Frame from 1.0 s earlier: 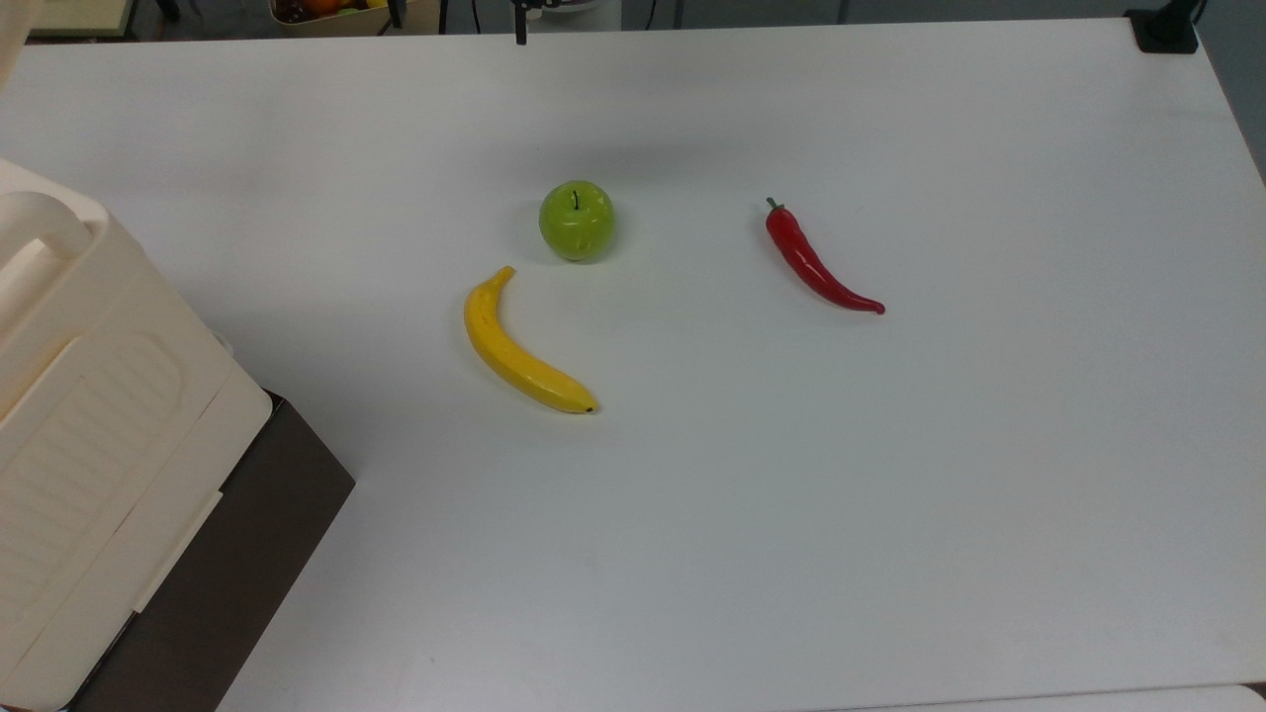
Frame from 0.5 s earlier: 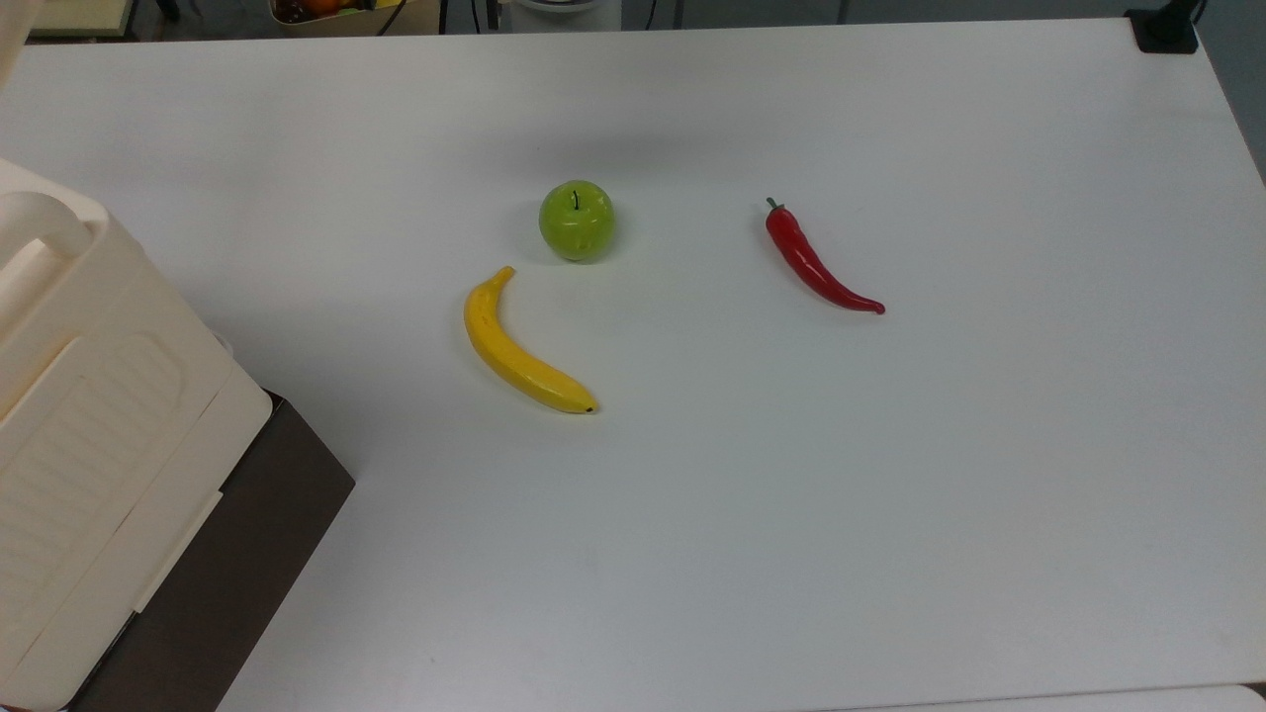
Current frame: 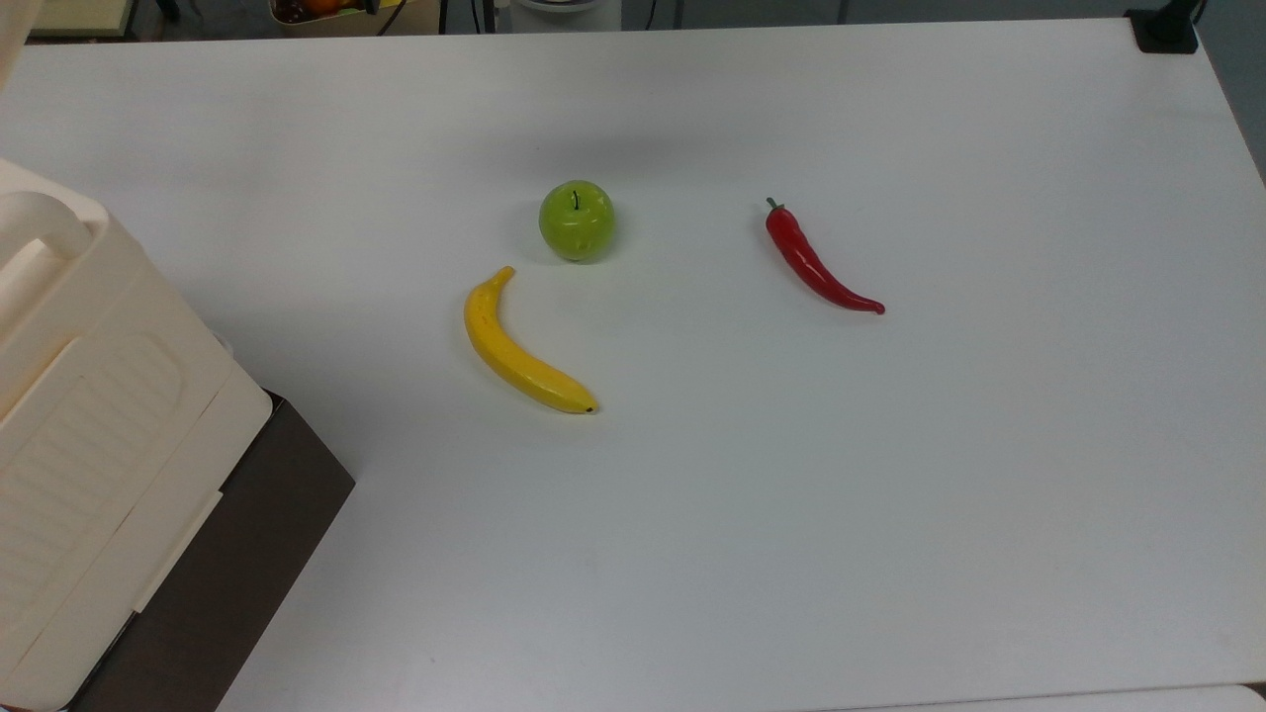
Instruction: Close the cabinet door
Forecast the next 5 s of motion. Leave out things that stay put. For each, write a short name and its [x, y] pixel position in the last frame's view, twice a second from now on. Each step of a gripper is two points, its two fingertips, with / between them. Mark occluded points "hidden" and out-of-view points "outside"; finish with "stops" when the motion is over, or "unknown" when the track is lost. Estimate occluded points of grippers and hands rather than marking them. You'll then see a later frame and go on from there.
cream plastic cabinet door: [8, 32] [8, 32] [8, 32] [8, 32] [8, 32] [14, 37] [35, 52] [73, 99] [115, 184] [103, 245] [102, 248]
gripper: [379, 7]/[486, 24] [380, 13]/[407, 19] outside outside outside outside outside [11, 10]/[12, 10] outside outside outside

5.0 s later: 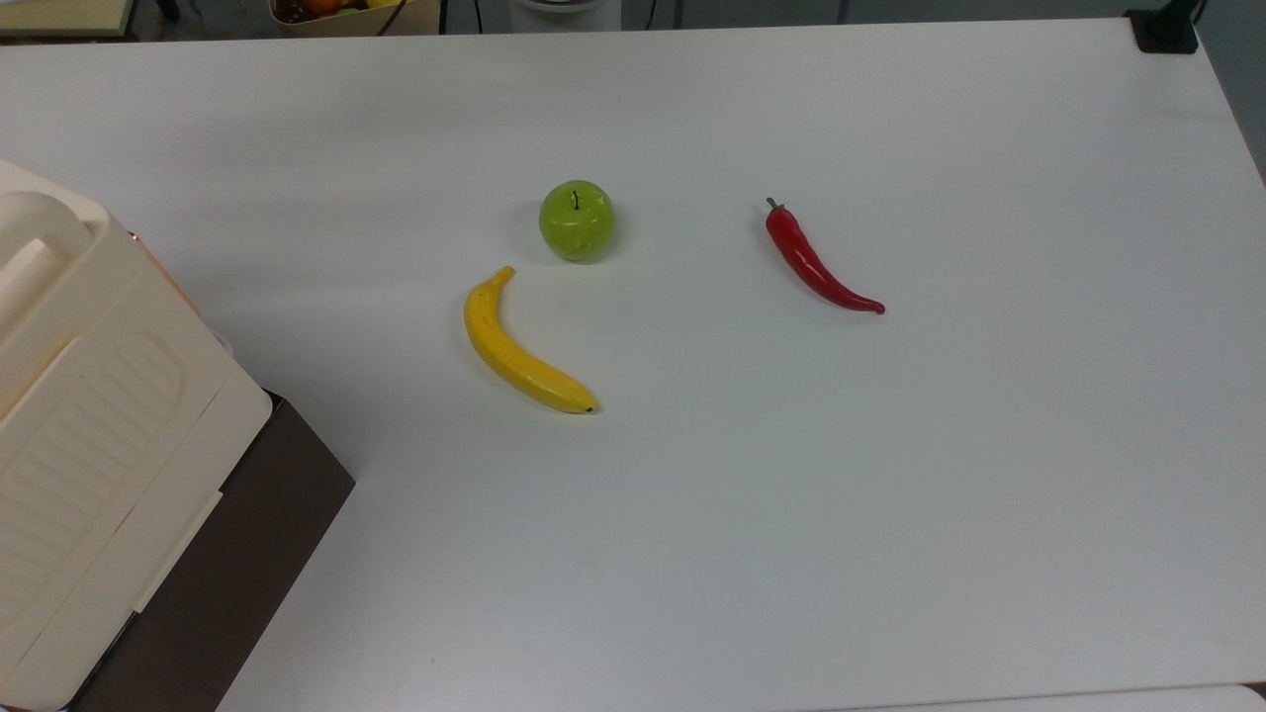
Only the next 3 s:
gripper: outside outside [15, 172]/[16, 172] [220, 116]/[221, 116] [374, 91]/[375, 91] [412, 74]/[415, 75] [425, 51]/[514, 58]

